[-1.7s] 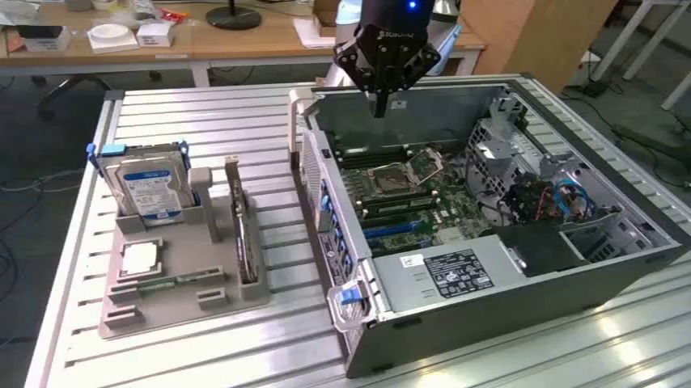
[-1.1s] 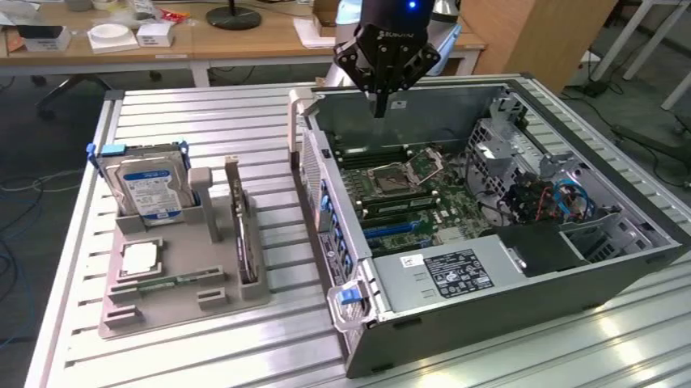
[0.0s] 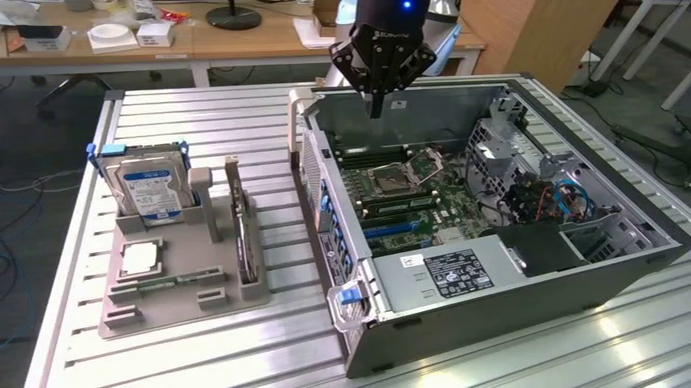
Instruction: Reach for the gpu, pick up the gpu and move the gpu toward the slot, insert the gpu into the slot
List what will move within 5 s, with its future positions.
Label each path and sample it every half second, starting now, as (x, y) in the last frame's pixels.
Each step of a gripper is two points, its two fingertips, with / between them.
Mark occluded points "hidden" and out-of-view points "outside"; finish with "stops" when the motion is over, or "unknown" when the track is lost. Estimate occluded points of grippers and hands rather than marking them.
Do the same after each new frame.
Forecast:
black two-finger gripper: (374, 116)/(378, 116) (370, 117)/(374, 117) (367, 117)/(371, 117) (364, 117)/(368, 117) (361, 118)/(365, 118) (357, 118)/(362, 118) (354, 118)/(358, 118) (351, 119)/(355, 119) (347, 119)/(352, 119) (344, 119)/(348, 119) (340, 120)/(345, 120)

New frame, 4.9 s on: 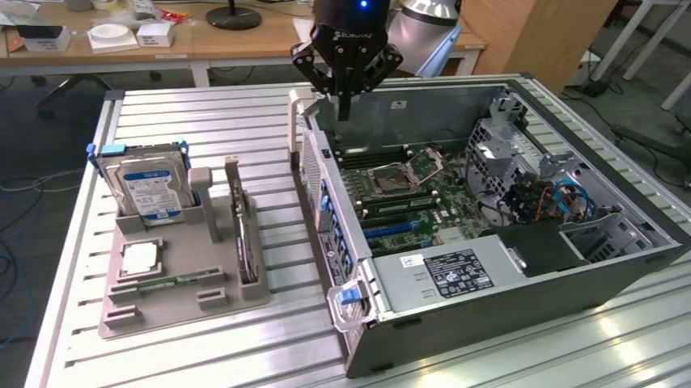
black two-finger gripper: (341, 120)/(345, 120) (337, 120)/(342, 120) (333, 121)/(338, 121) (329, 121)/(334, 121) (324, 122)/(330, 122) (320, 122)/(325, 122) (314, 123)/(320, 123) (309, 123)/(314, 123) (303, 123)/(309, 123) (299, 123)/(304, 123) (294, 124)/(299, 124)

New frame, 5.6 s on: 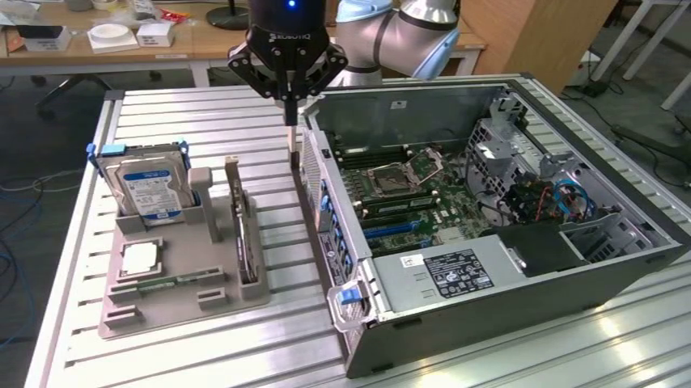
black two-finger gripper: (288, 125)/(294, 125) (284, 125)/(290, 125) (280, 126)/(285, 126) (275, 126)/(280, 126) (270, 126)/(275, 126) (265, 127)/(271, 127) (261, 128)/(266, 128) (256, 129)/(261, 128) (250, 130)/(256, 129) (245, 130)/(250, 129) (240, 130)/(245, 130)

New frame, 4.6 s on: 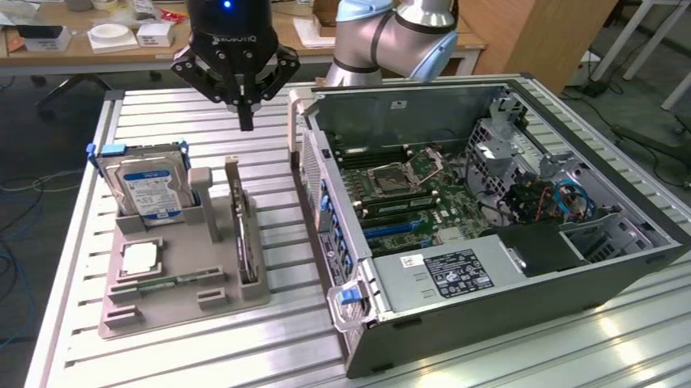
black two-finger gripper: (244, 130)/(249, 129) (239, 130)/(244, 130) (234, 131)/(239, 131) (230, 132)/(235, 131) (226, 132)/(233, 131) (226, 133)/(232, 131) (226, 133)/(231, 131) (226, 133)/(231, 131) (223, 133)/(233, 131) (217, 133)/(239, 131) (211, 133)/(245, 130)

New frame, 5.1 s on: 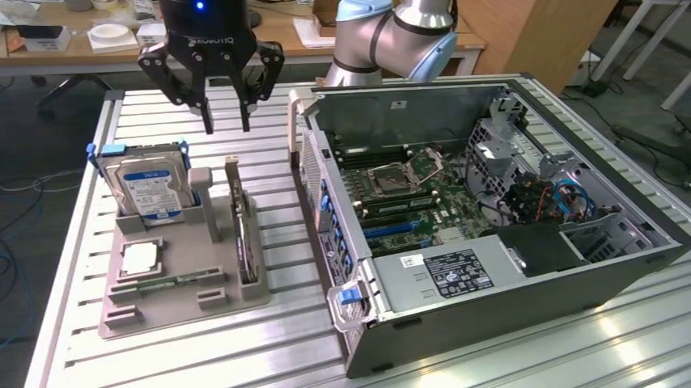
black two-finger gripper: (209, 133)/(246, 130) (209, 134)/(246, 132) (208, 136)/(245, 133) (208, 137)/(245, 134) (209, 139)/(246, 136) (209, 141)/(246, 138) (209, 144)/(246, 140) (209, 147)/(246, 142) (210, 149)/(246, 145) (211, 152)/(247, 148) (211, 155)/(247, 151)

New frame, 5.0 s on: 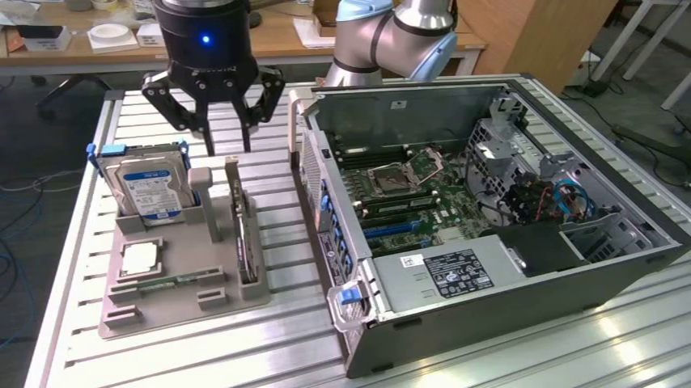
black two-finger gripper: (211, 155)/(247, 151) (211, 158)/(247, 154) (212, 161)/(247, 157) (212, 163)/(248, 160) (213, 166)/(248, 162) (213, 168)/(248, 165) (214, 171)/(249, 167) (214, 174)/(249, 170) (214, 177)/(249, 173) stops

